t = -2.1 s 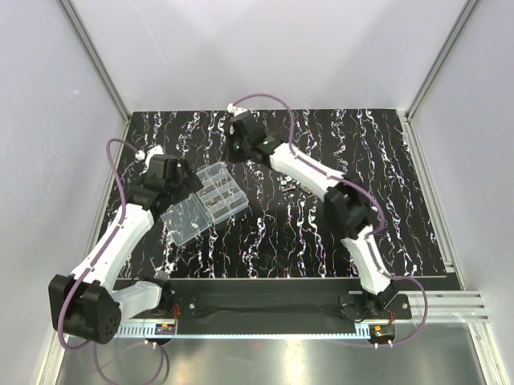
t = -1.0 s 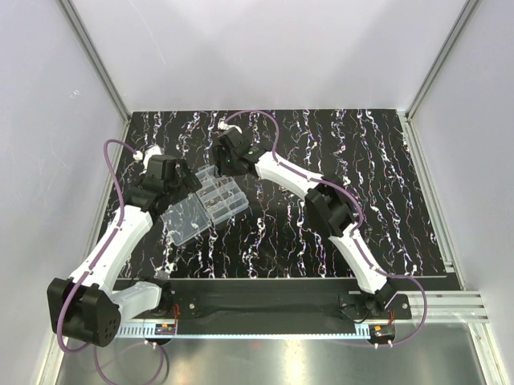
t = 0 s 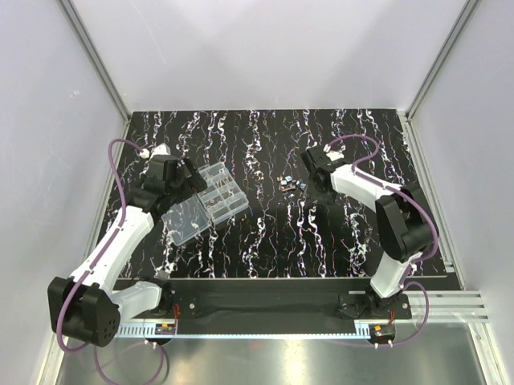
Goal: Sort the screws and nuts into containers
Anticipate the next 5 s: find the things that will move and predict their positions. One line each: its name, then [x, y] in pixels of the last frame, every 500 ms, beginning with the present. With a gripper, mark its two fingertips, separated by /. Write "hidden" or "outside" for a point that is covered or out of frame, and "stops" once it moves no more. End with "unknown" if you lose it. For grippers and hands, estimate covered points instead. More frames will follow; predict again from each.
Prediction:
small metal nut: hidden hidden hidden hidden [210, 171] [203, 184] stops
robot's left gripper: [180, 195]/[204, 182] [181, 195]/[205, 182] [181, 195]/[205, 183] [178, 196]/[202, 183] [166, 197]/[190, 180] [164, 198]/[187, 181] [164, 197]/[187, 181] [165, 197]/[188, 180] [171, 195]/[195, 180] stops
robot's right gripper: [311, 197]/[325, 201] [312, 197]/[321, 200] [315, 200]/[317, 201] [284, 191]/[284, 191] [205, 174]/[205, 174] [203, 187]/[203, 187] [203, 189]/[207, 187] [217, 185]/[227, 183] [311, 197]/[322, 200] [314, 192]/[323, 195] [312, 190]/[319, 192]

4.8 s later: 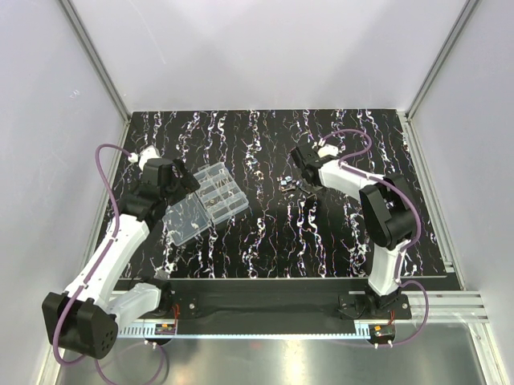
silver screw: [310, 196] [310, 196] [312, 197] [316, 207] [320, 213] hidden hidden hidden hidden hidden hidden
robot's right gripper: [312, 188]/[320, 191] [312, 192]/[318, 194] [315, 194]/[315, 194] [299, 185]/[299, 185] [295, 187]/[307, 191] [318, 210]/[329, 219] [316, 214]/[323, 224] [322, 215]/[328, 225] [325, 219]/[325, 219] [309, 185]/[309, 185] [230, 174]/[230, 174]

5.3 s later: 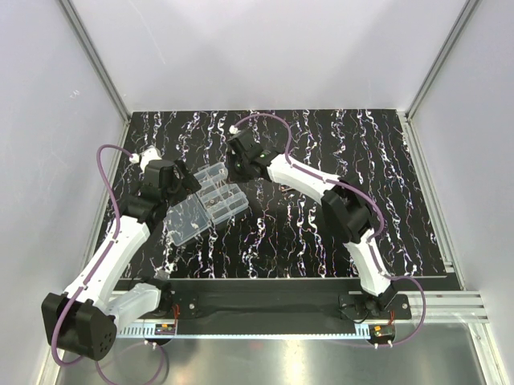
silver screw: hidden hidden hidden hidden [308, 190] hidden hidden hidden hidden [285, 183] [235, 184]
robot's right gripper: [229, 181]/[229, 181] [232, 183]/[232, 183] [231, 184]/[232, 184] [226, 180]/[238, 180] [314, 184]/[324, 188] [307, 184]/[315, 184] [304, 191]/[310, 190] [302, 190]/[304, 190] [302, 197]/[302, 197] [285, 184]/[285, 184] [234, 185]/[234, 185]

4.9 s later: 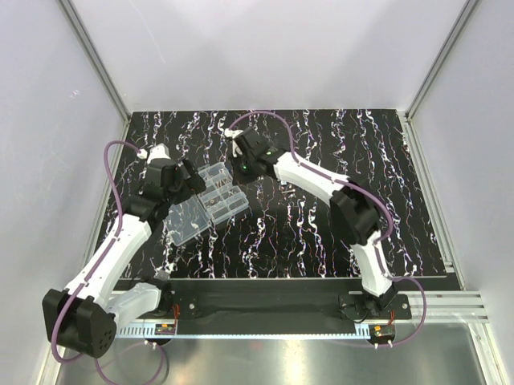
silver screw: [235, 183] [234, 188] [227, 185] stops
robot's right gripper: [235, 183]/[235, 183] [236, 190]/[236, 190] [230, 190]/[240, 185] [309, 181]/[321, 183] [314, 177]/[327, 177] [314, 180]/[323, 181] [315, 180]/[318, 181] [312, 173]/[312, 173] [226, 166]/[226, 166] [231, 190]/[231, 190] [227, 185]/[230, 185]

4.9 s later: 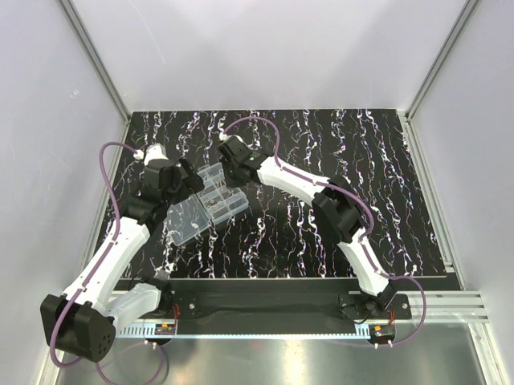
robot's right gripper: [228, 186]/[230, 186] [231, 186]/[239, 184] [311, 181]/[320, 183] [312, 188]/[320, 190] [311, 187]/[318, 189] [310, 186]/[317, 189] [308, 178]/[316, 180] [308, 178]/[315, 180] [309, 181]/[315, 183] [311, 184]/[313, 185] [315, 187]/[315, 187]

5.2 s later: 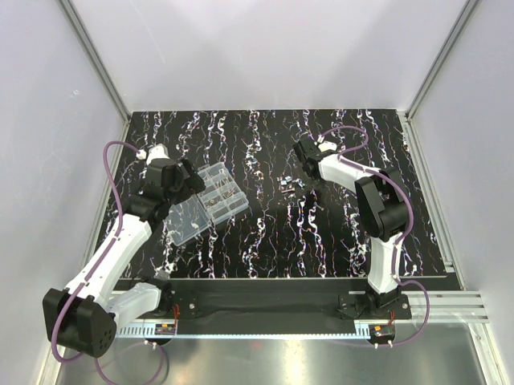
square metal nut: [302, 184] [302, 184] hidden hidden hidden [232, 188] [230, 192] stops
robot's right gripper: [315, 187]/[315, 187] [315, 189]/[317, 190] [315, 191]/[315, 191] [304, 180]/[304, 180] [239, 187]/[239, 187] [231, 186]/[231, 186] [225, 188]/[235, 187] [281, 177]/[296, 181] [298, 195]/[308, 199] [294, 192]/[302, 194] [298, 193]/[304, 194]

